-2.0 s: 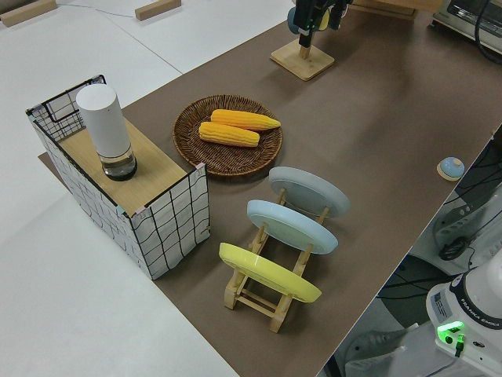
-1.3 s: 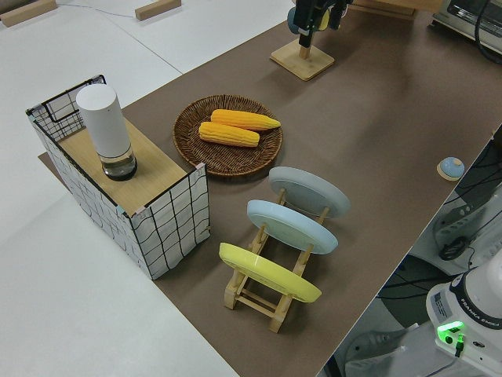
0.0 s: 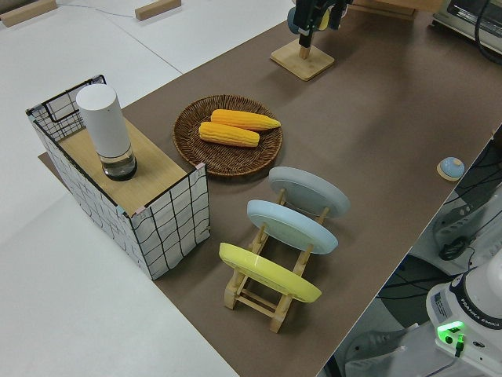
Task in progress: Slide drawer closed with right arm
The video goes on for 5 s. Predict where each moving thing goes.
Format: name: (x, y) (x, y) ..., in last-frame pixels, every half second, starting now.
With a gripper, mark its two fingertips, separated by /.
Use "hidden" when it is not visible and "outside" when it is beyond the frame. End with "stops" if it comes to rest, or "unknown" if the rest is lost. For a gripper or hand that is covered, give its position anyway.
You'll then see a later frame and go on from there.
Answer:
right gripper: outside outside outside outside outside (407, 2)/(410, 2) (401, 5)/(404, 5) (395, 7)/(398, 7) (391, 7)/(394, 7) (390, 5)/(393, 5) outside

